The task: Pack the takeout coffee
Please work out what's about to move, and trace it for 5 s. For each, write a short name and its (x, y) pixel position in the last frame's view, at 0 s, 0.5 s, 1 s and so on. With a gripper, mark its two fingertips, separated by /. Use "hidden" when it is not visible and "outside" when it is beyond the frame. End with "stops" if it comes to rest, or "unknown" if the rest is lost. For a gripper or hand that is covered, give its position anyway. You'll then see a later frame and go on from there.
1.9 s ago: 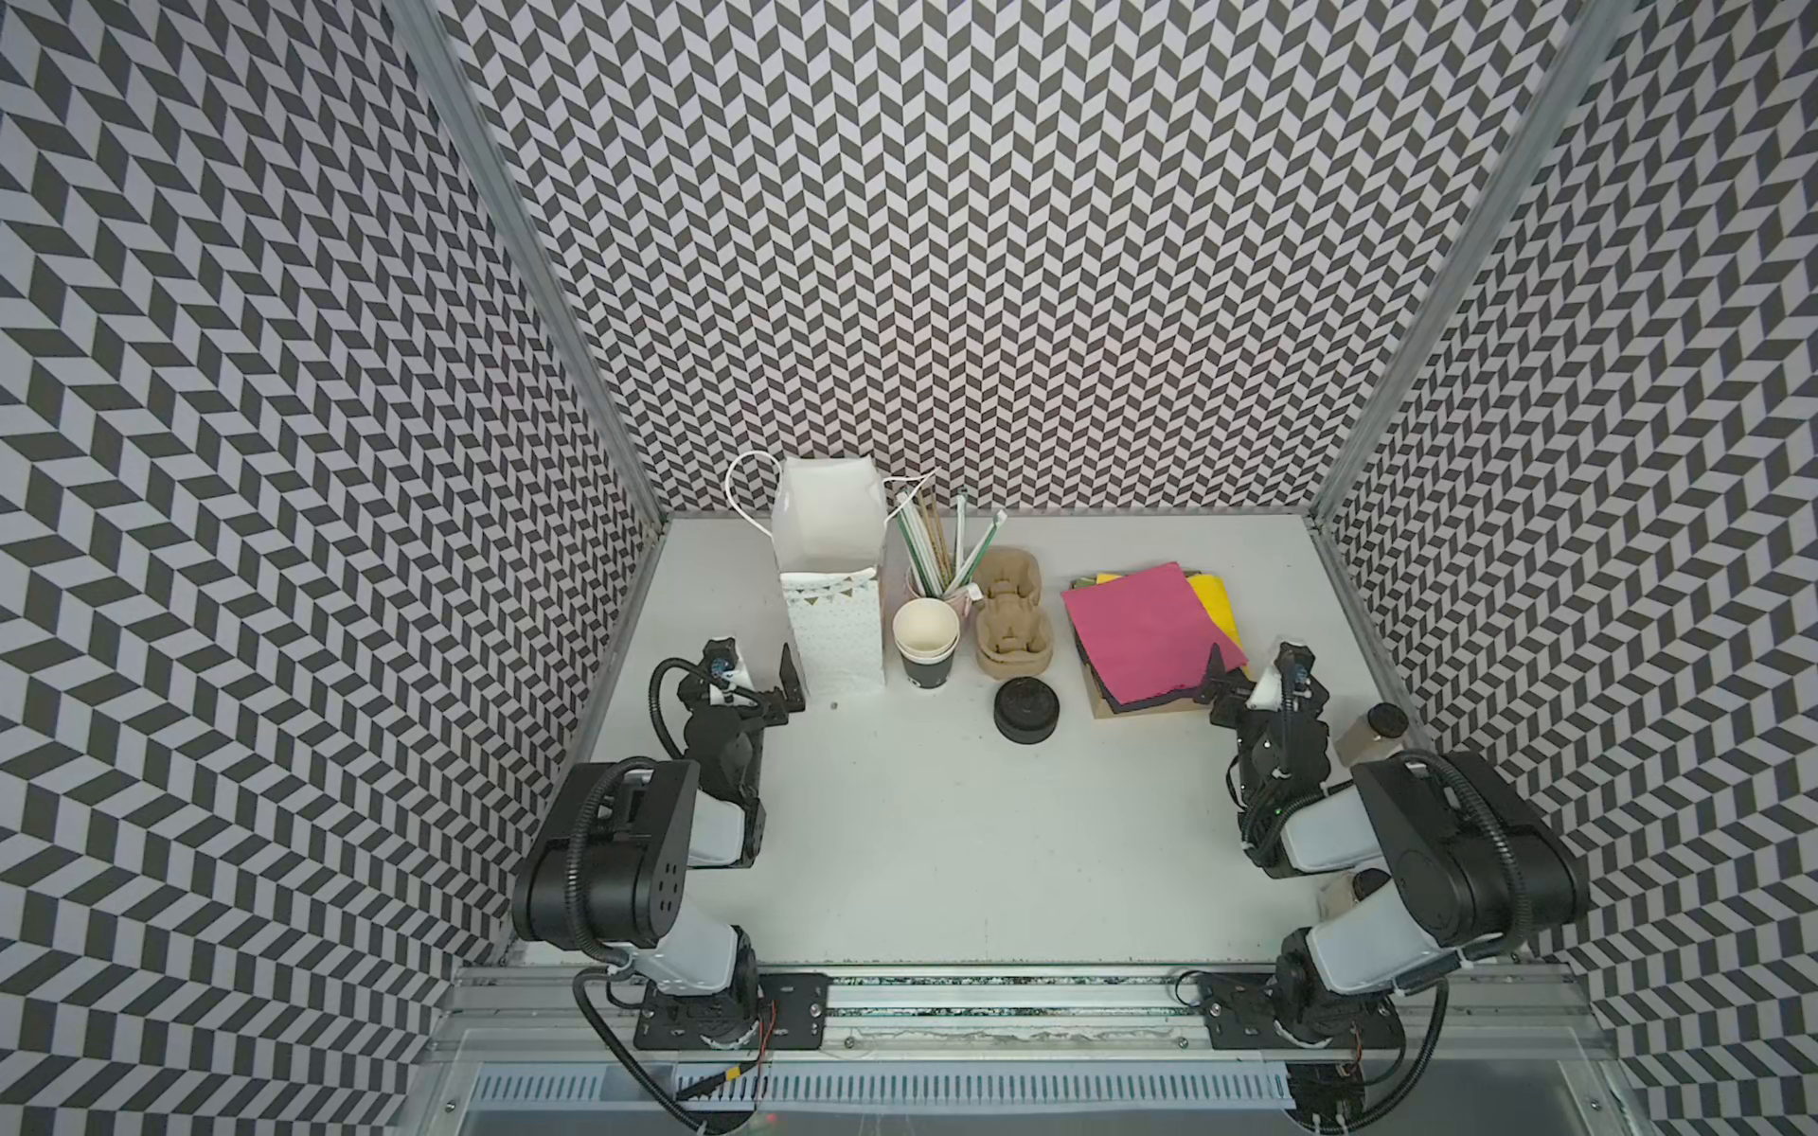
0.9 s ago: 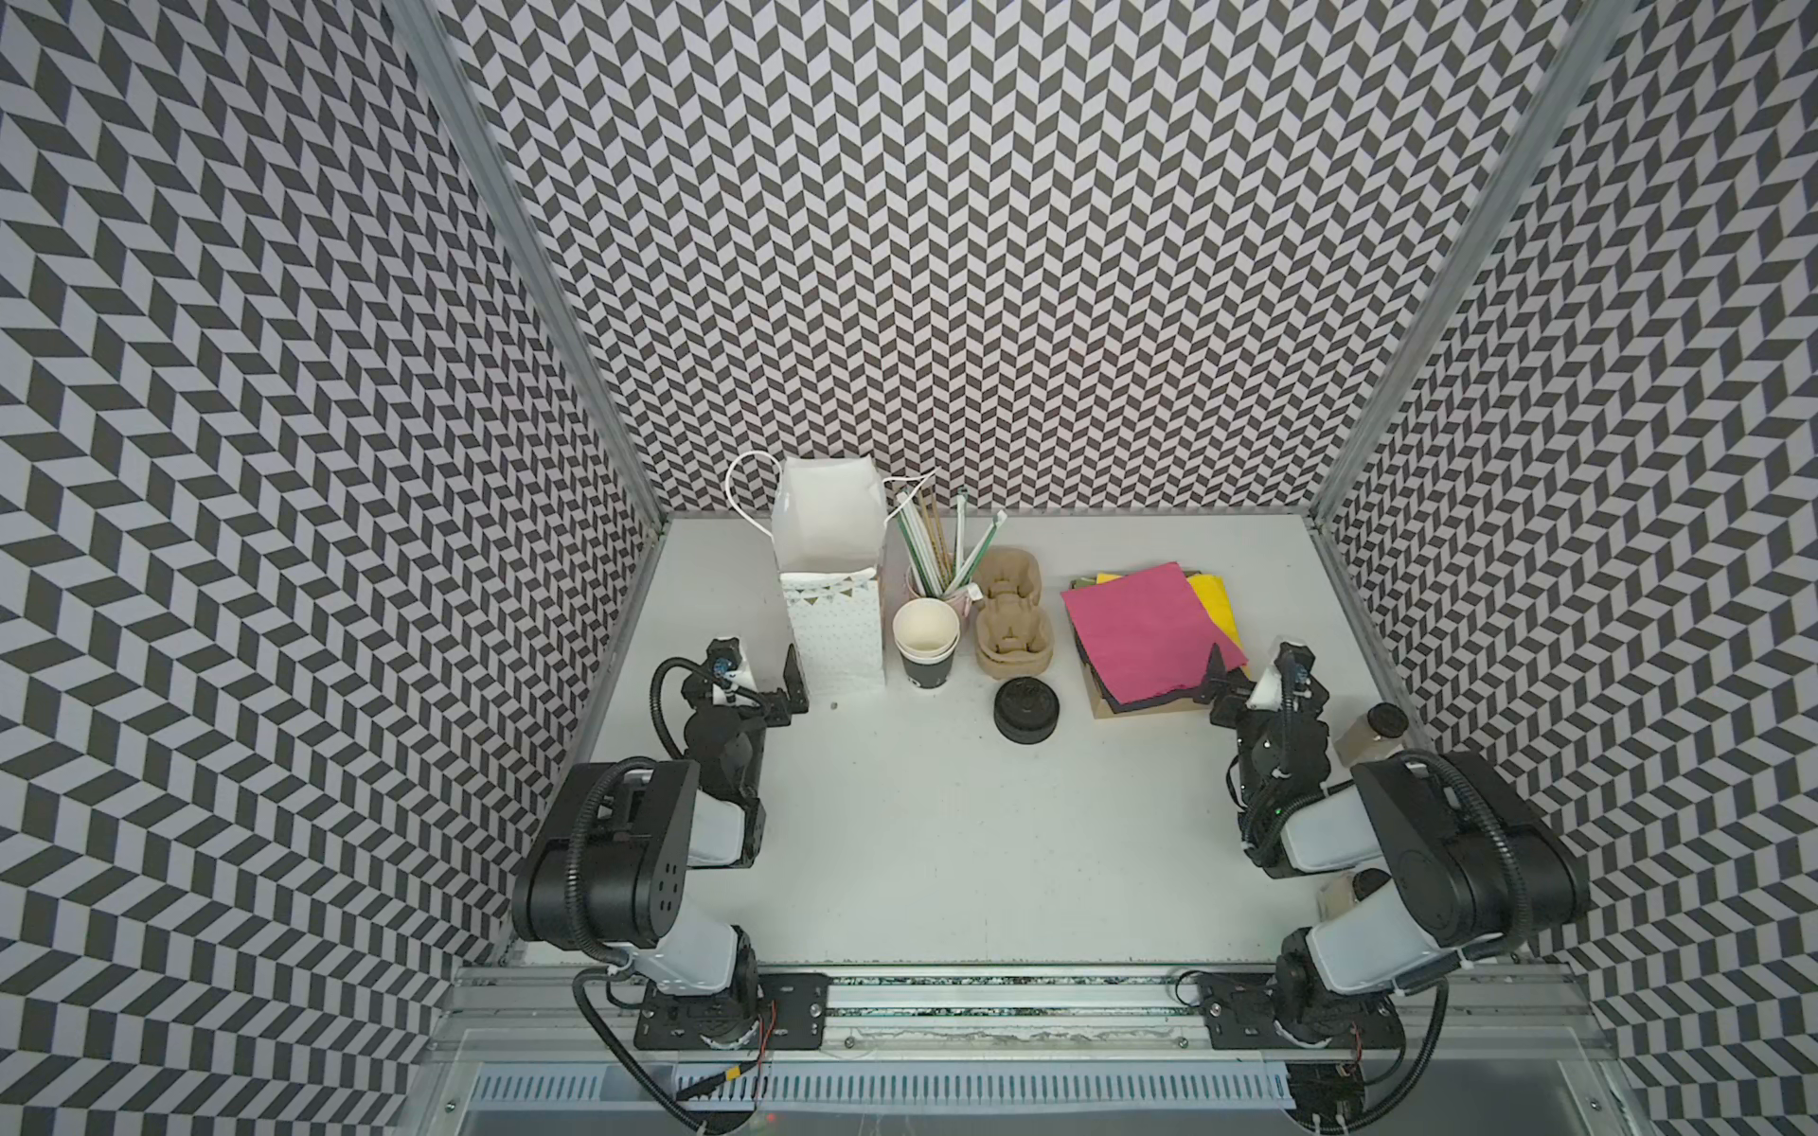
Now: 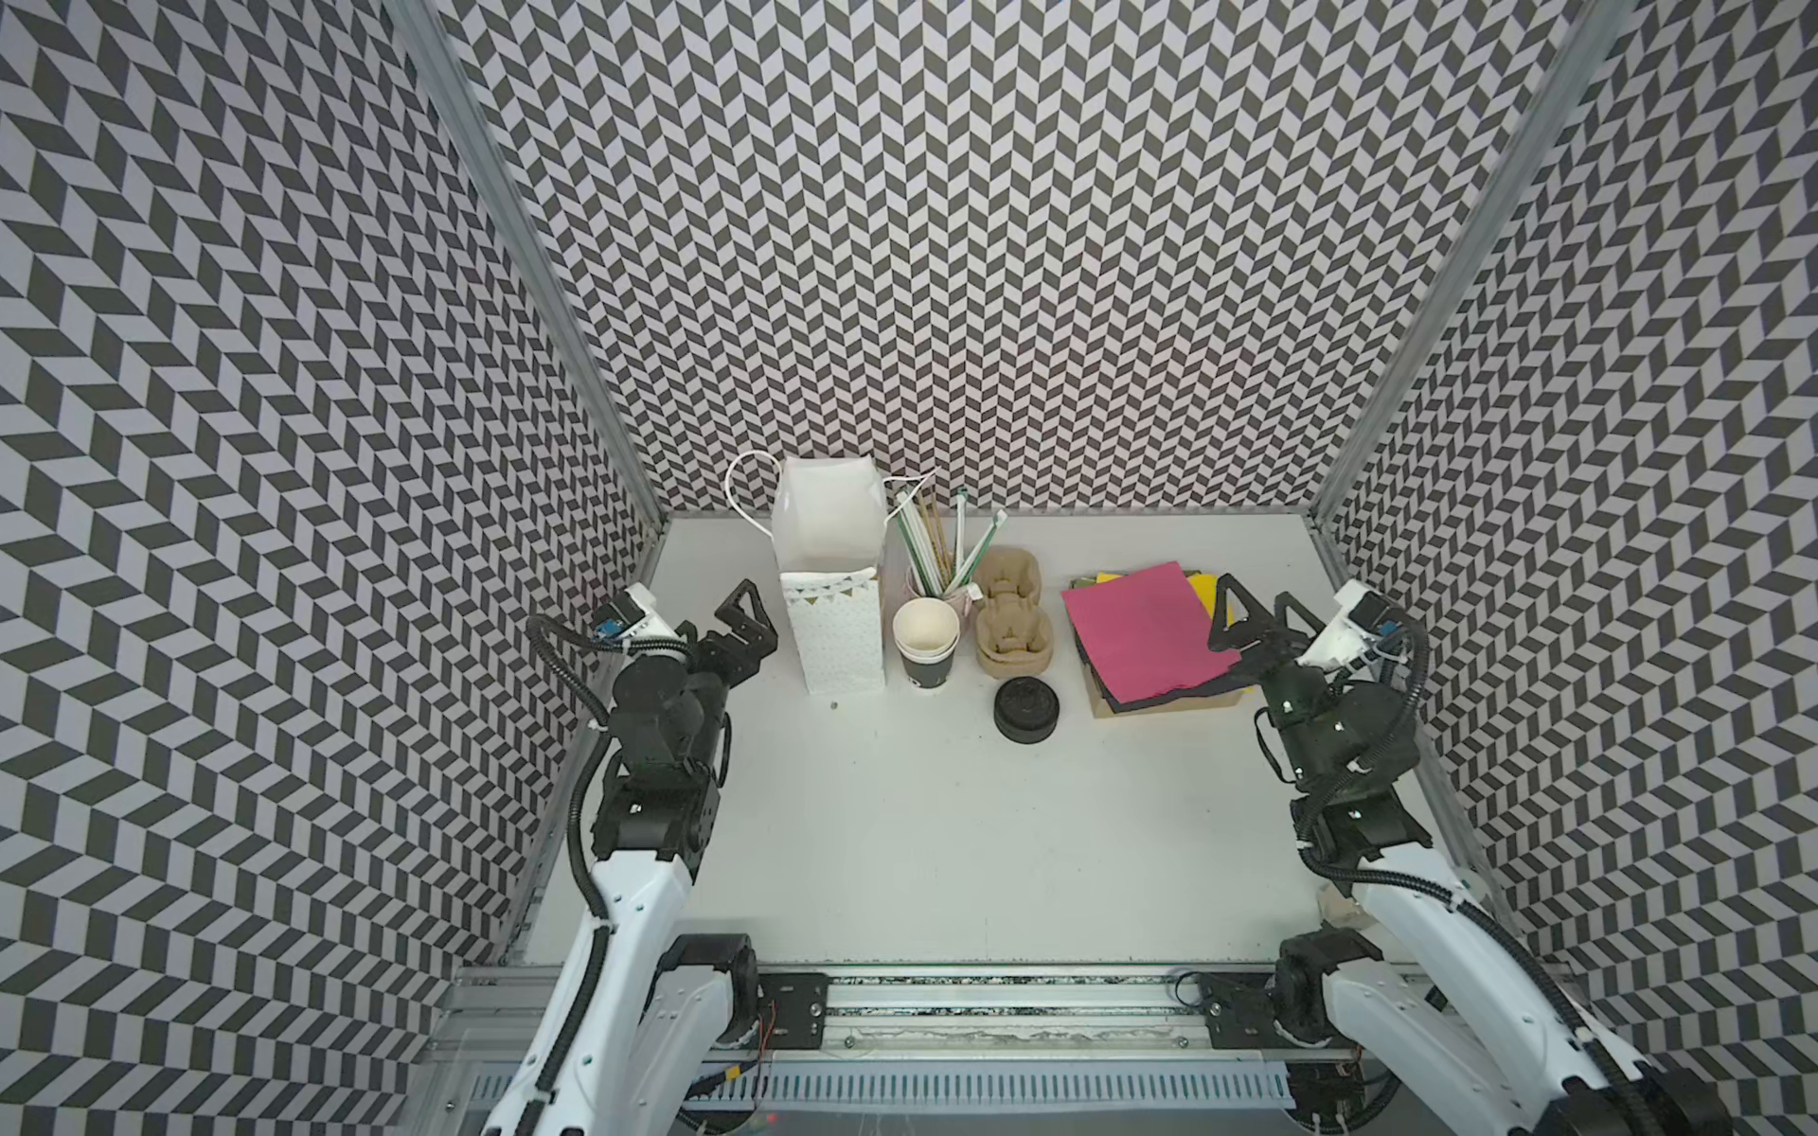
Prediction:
left gripper: (716, 611)/(750, 582) (781, 642)/(824, 630) (827, 640)/(863, 642) (872, 638)/(901, 653) (918, 636)/(940, 665) (918, 630)/(936, 646) (920, 629)/(935, 639) (923, 632)/(935, 640) (921, 638)/(933, 647) (918, 647)/(929, 655) (915, 652)/(927, 660)
right gripper: (1224, 577)/(1284, 594) (1060, 636)/(1051, 602) (1061, 642)/(1052, 606) (1063, 648)/(1053, 610) (1065, 653)/(1054, 613) (1079, 669)/(1064, 624) (1085, 676)/(1067, 628) (1084, 676)/(1064, 628) (1057, 693)/(1042, 648) (1014, 722)/(1008, 682) (979, 707)/(994, 674)

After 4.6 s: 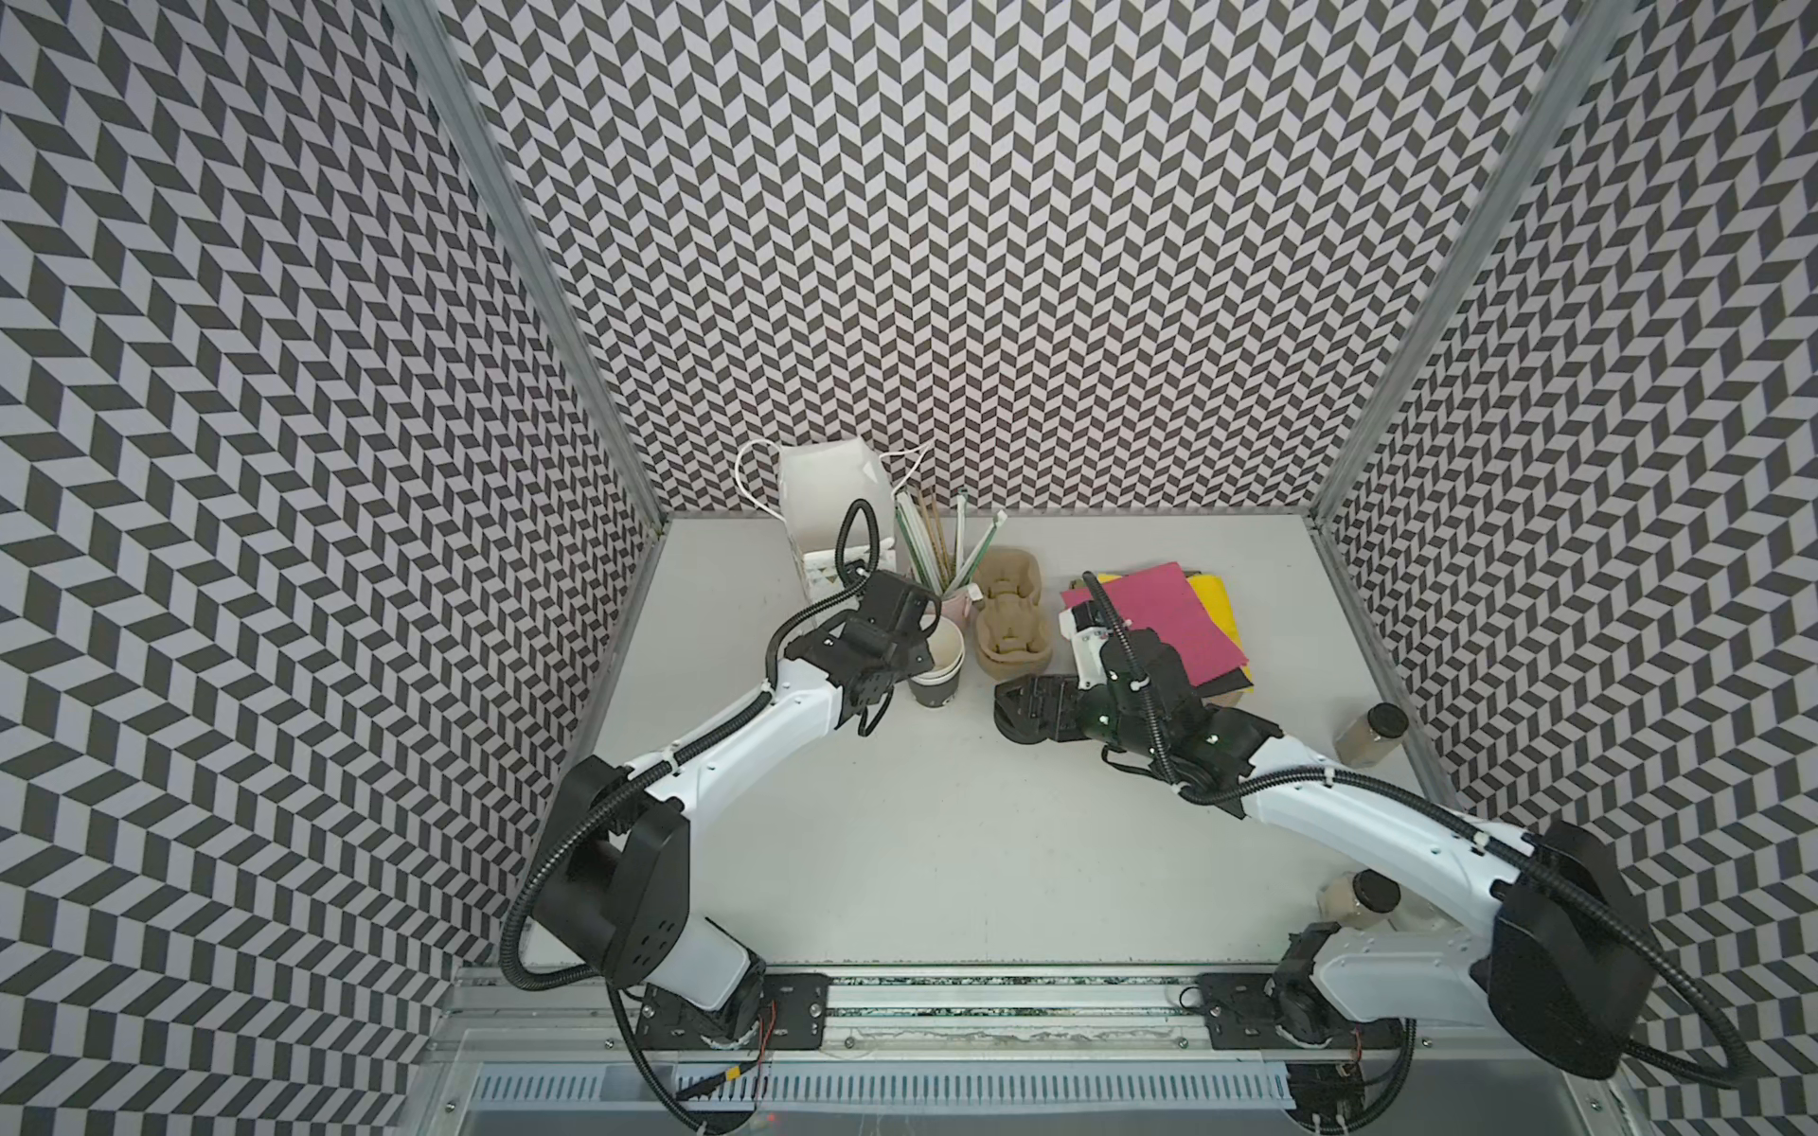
right gripper: (1008, 724)/(1003, 684) (971, 703)/(992, 671) (955, 699)/(978, 670) (944, 700)/(967, 672) stops

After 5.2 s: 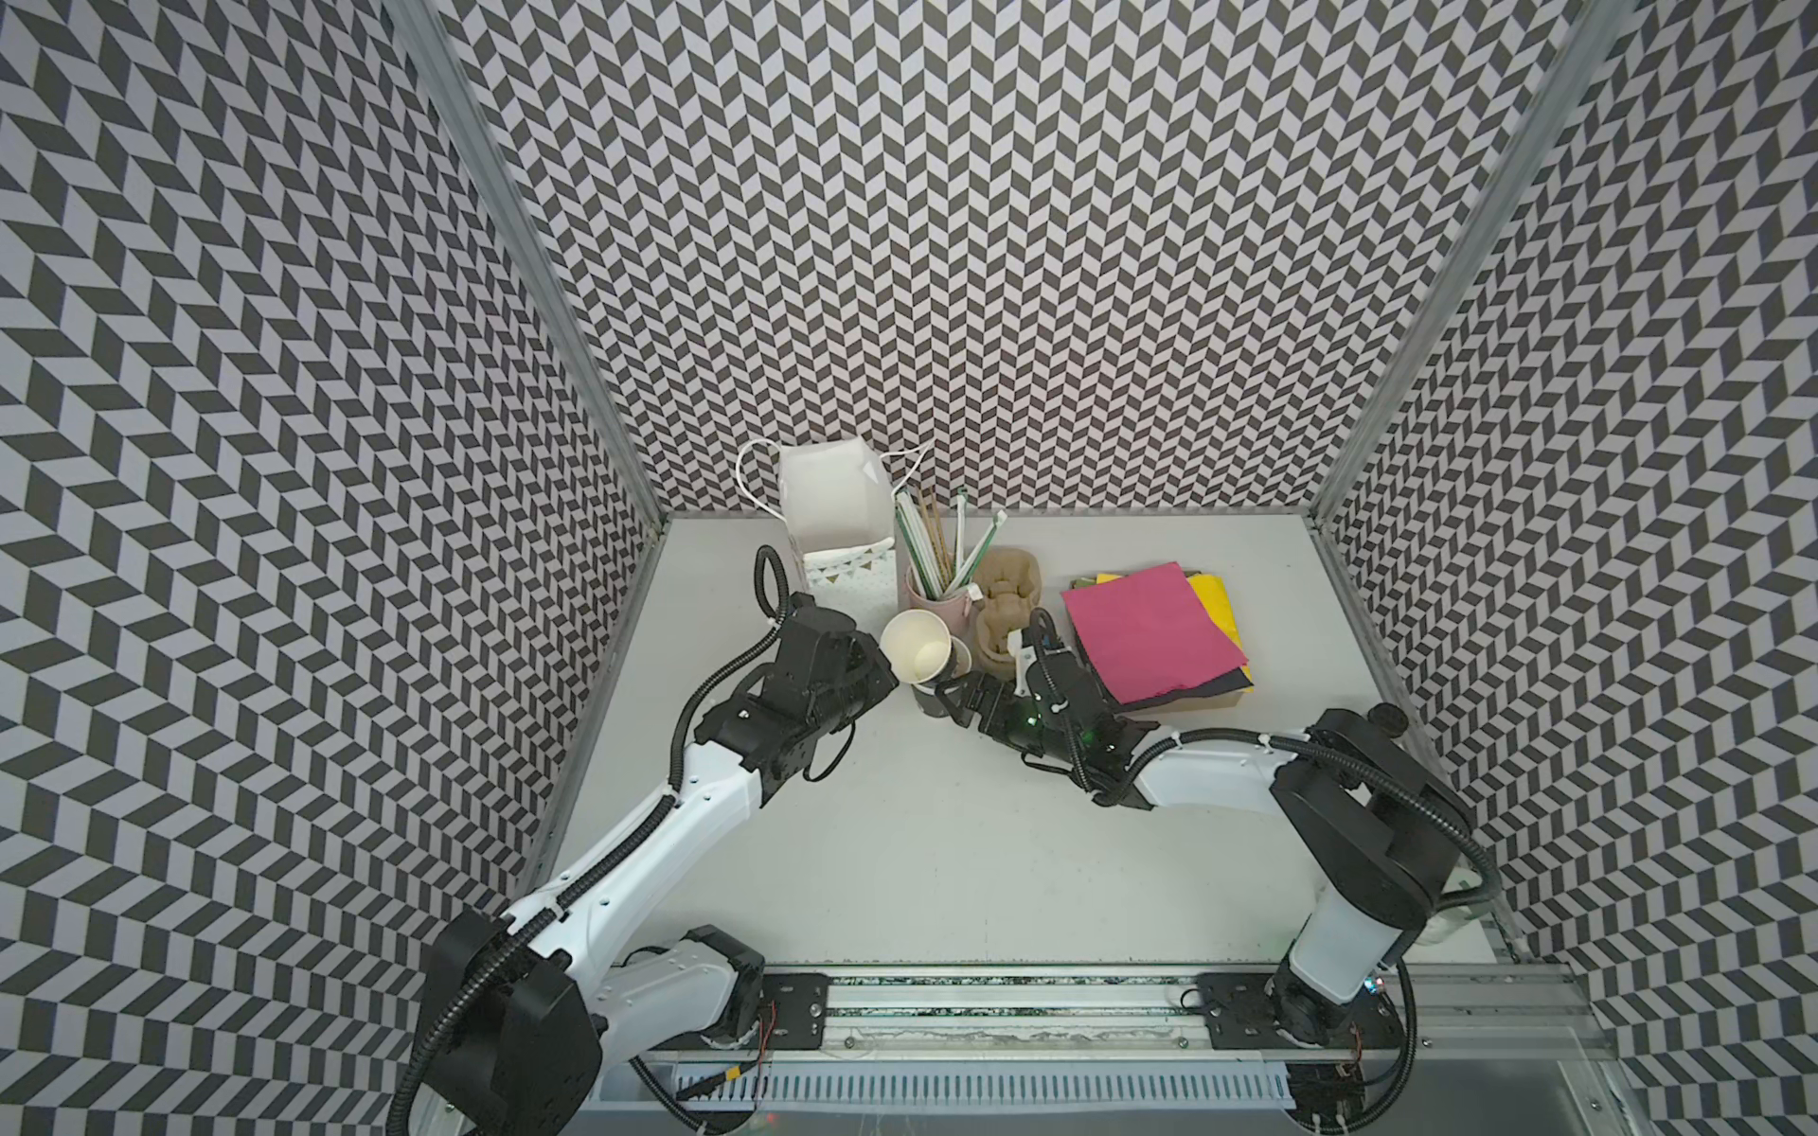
paper coffee cup: (918, 653) (899, 643) (926, 697) (969, 834) (974, 895) stops
left gripper: (886, 665)/(898, 673) (868, 658)/(879, 667) (895, 716)/(906, 725) (933, 848)/(944, 856) (949, 912)/(960, 917) (889, 850)/(931, 850) (813, 774)/(894, 767) (791, 738)/(873, 729) (782, 712)/(856, 703) (774, 697)/(845, 689) (773, 696)/(844, 687)
right gripper: (932, 699)/(963, 673) (930, 678)/(961, 655) (984, 661)/(970, 615) (1080, 696)/(1060, 637) (1079, 739)/(1062, 685) (1053, 739)/(1040, 688) (1023, 736)/(1016, 690) (1015, 732)/(1014, 688) stops

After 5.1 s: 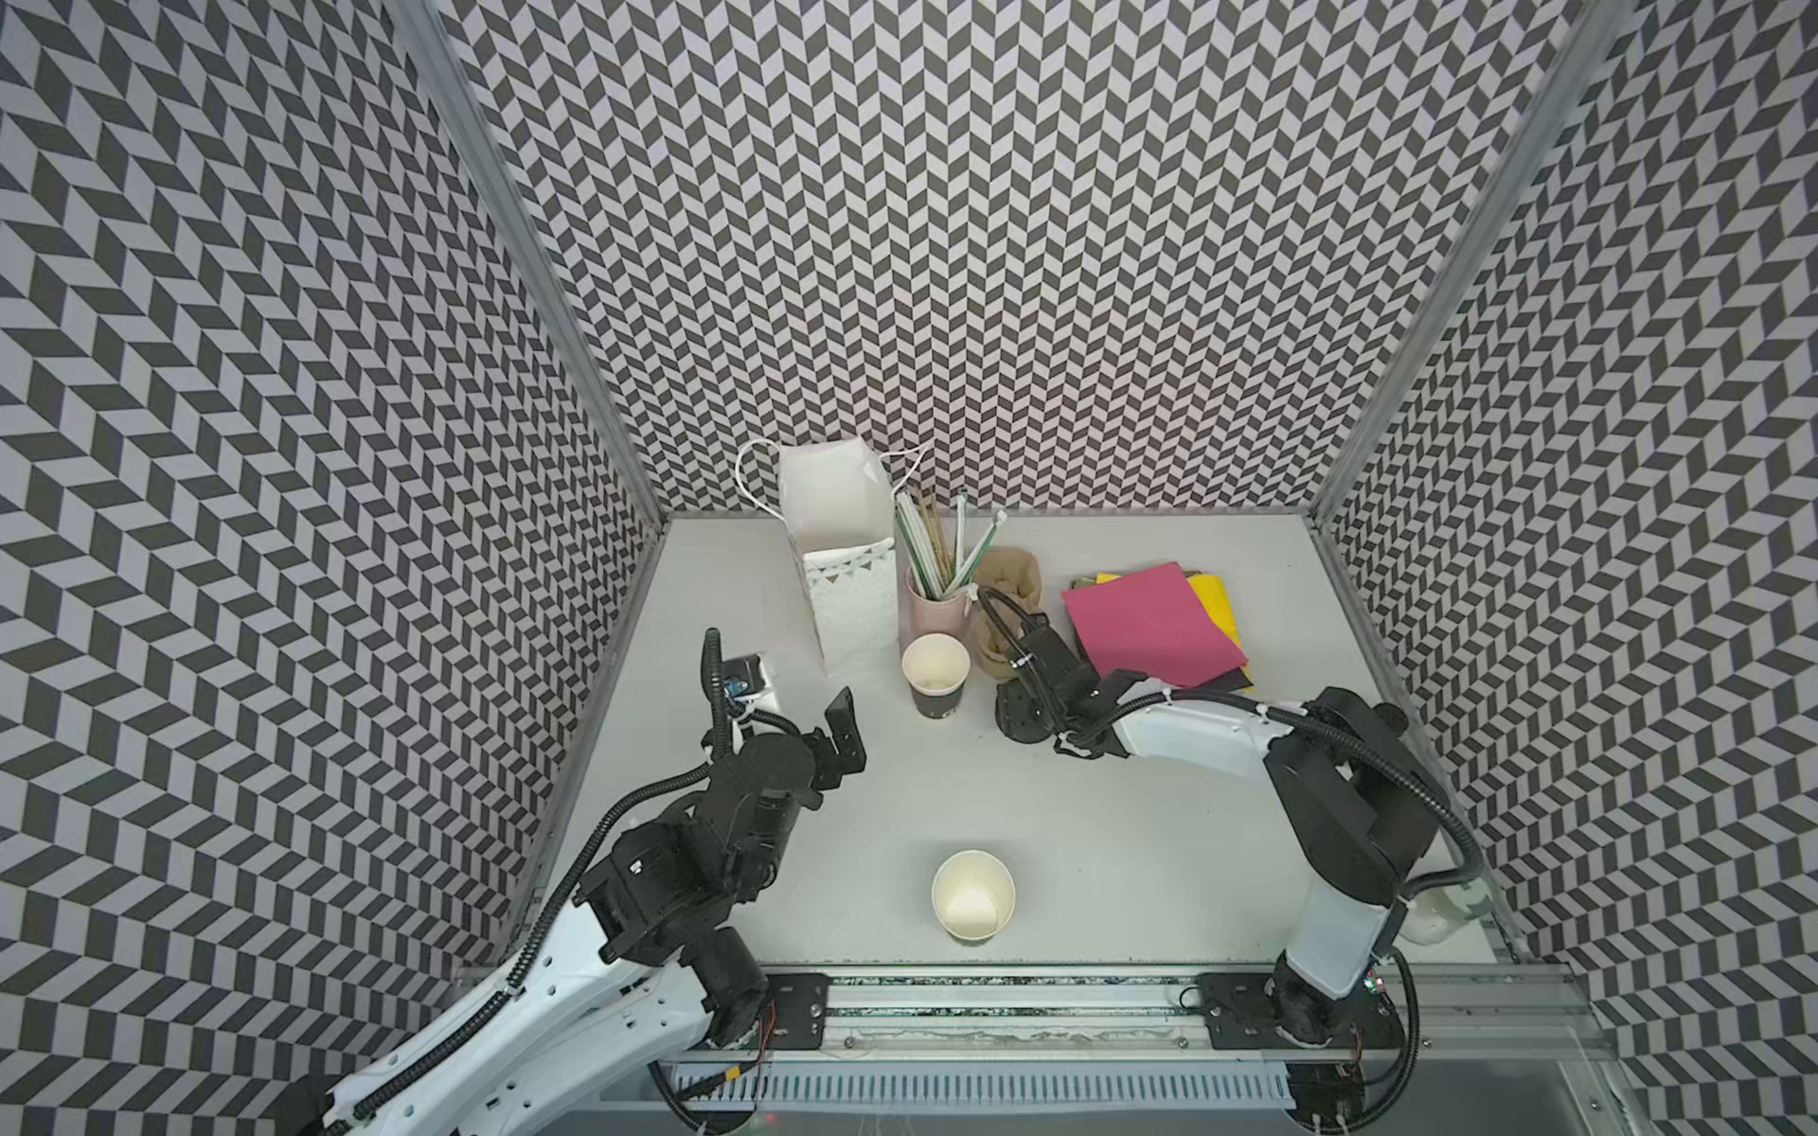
black cup lid: (1026, 704) (1028, 713) (1031, 710) (1004, 784) (984, 872) (977, 890) (976, 892) (973, 892) (970, 888) (967, 878) (966, 868)
right gripper: (1011, 724)/(1020, 684) (1017, 736)/(1026, 687) (1023, 741)/(1028, 684) (999, 821)/(1019, 750) (977, 911)/(1003, 835) (960, 922)/(1002, 854) (951, 918)/(1007, 860) (945, 913)/(1007, 863) (942, 908)/(1004, 860) (939, 898)/(1002, 851) (937, 889)/(1000, 844)

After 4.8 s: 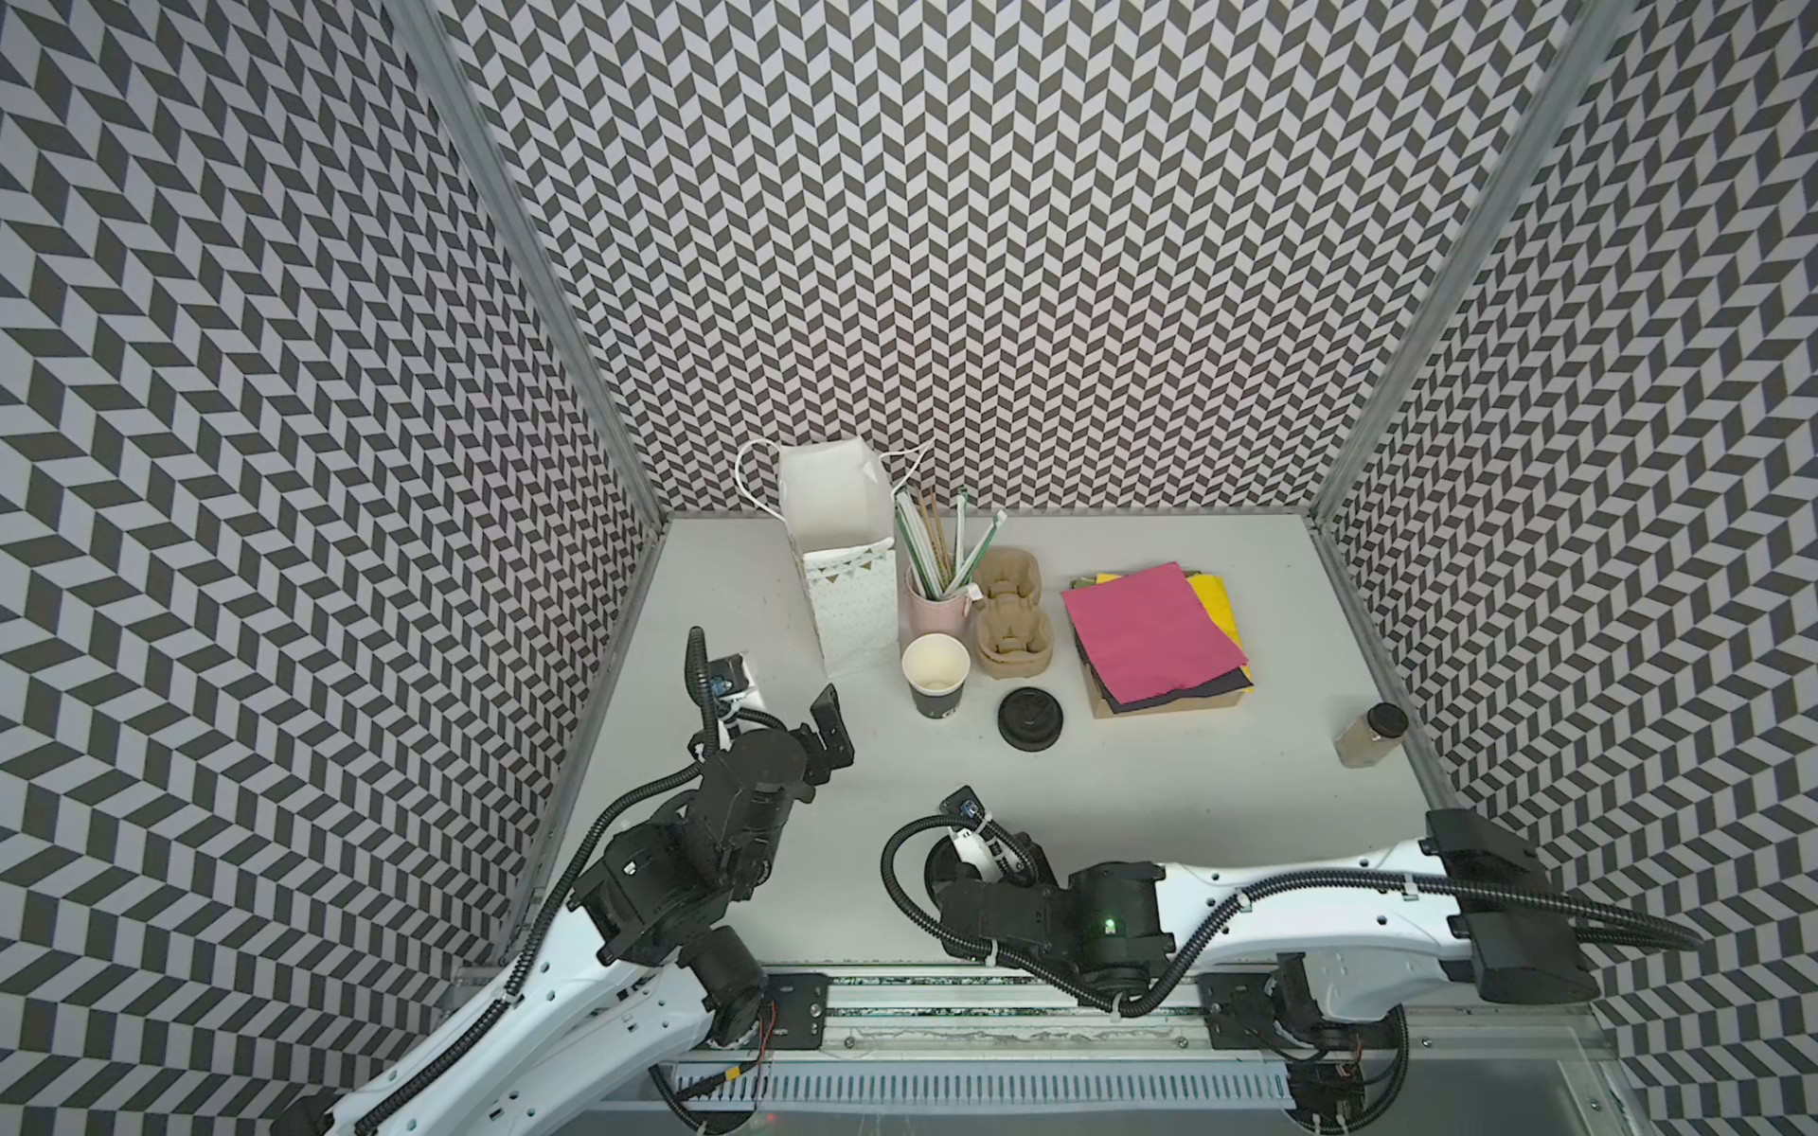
paper coffee cup: (966, 875) (966, 869) hidden (1111, 772) (1202, 716) (1202, 728) (1202, 736) (1204, 736) (1204, 736) hidden hidden
black cup lid: (966, 872) (966, 863) (1014, 835) (1117, 761) (1207, 704) (1207, 717) (1207, 724) (1210, 724) (1210, 724) hidden hidden
left gripper: (758, 693)/(832, 684) (758, 693)/(832, 684) (758, 693)/(832, 684) (757, 693)/(830, 684) (758, 693)/(832, 684) (758, 693)/(834, 684) (758, 693)/(835, 684) (764, 687)/(841, 679) (738, 588)/(784, 571) (767, 520)/(801, 557) (771, 541)/(806, 563)
right gripper: (937, 892)/(1000, 846) (937, 886)/(1000, 841) (983, 858)/(1045, 809) (1083, 780)/(1144, 744) (1173, 716)/(1239, 696) (1173, 726)/(1239, 706) (1167, 728)/(1243, 709) (1170, 670)/(1239, 656) (1091, 696)/(1077, 645) (1060, 736)/(1037, 682) (1048, 701)/(1036, 651)

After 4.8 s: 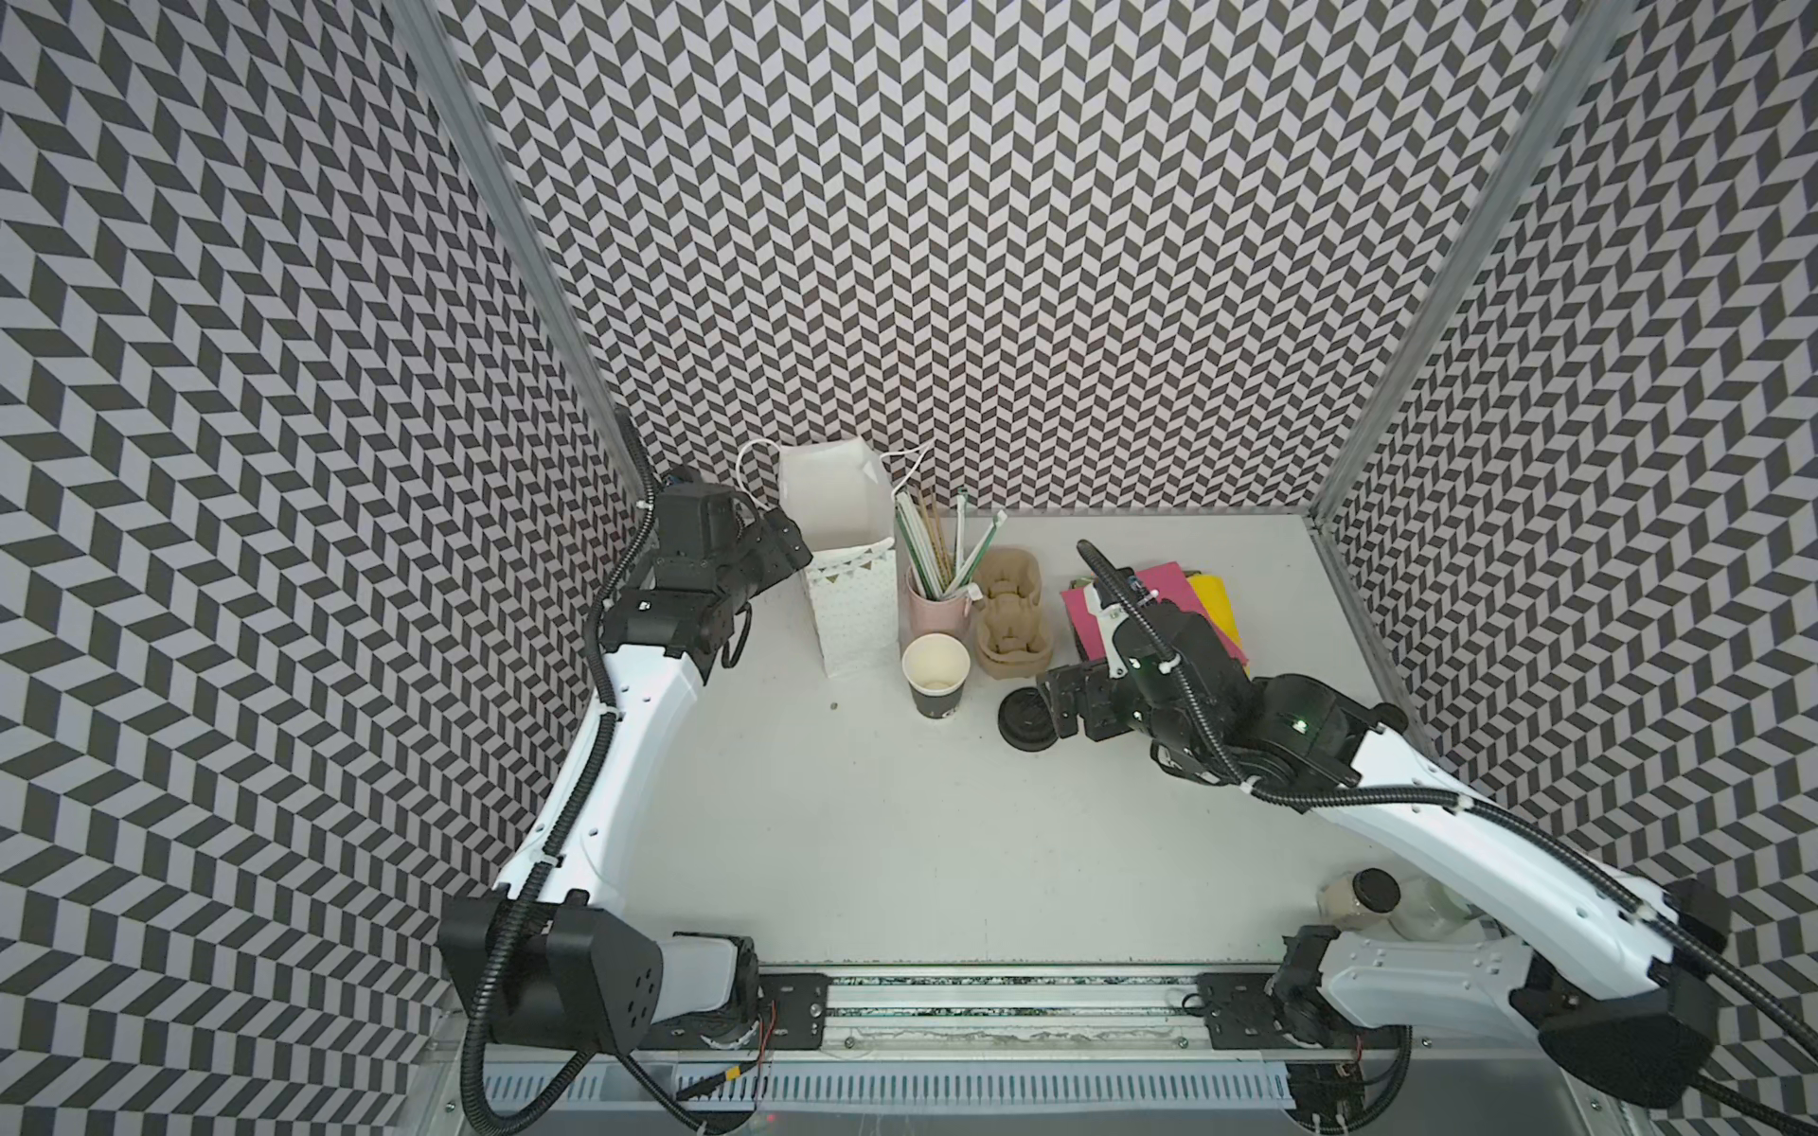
left gripper: (776, 514)/(812, 554) (764, 583)/(796, 577) (765, 600)/(799, 584) stops
right gripper: (1057, 730)/(1040, 676) (1035, 657)/(1030, 614) (1031, 642)/(1033, 604) (1030, 643)/(1038, 606) (1030, 646)/(1043, 611) stops

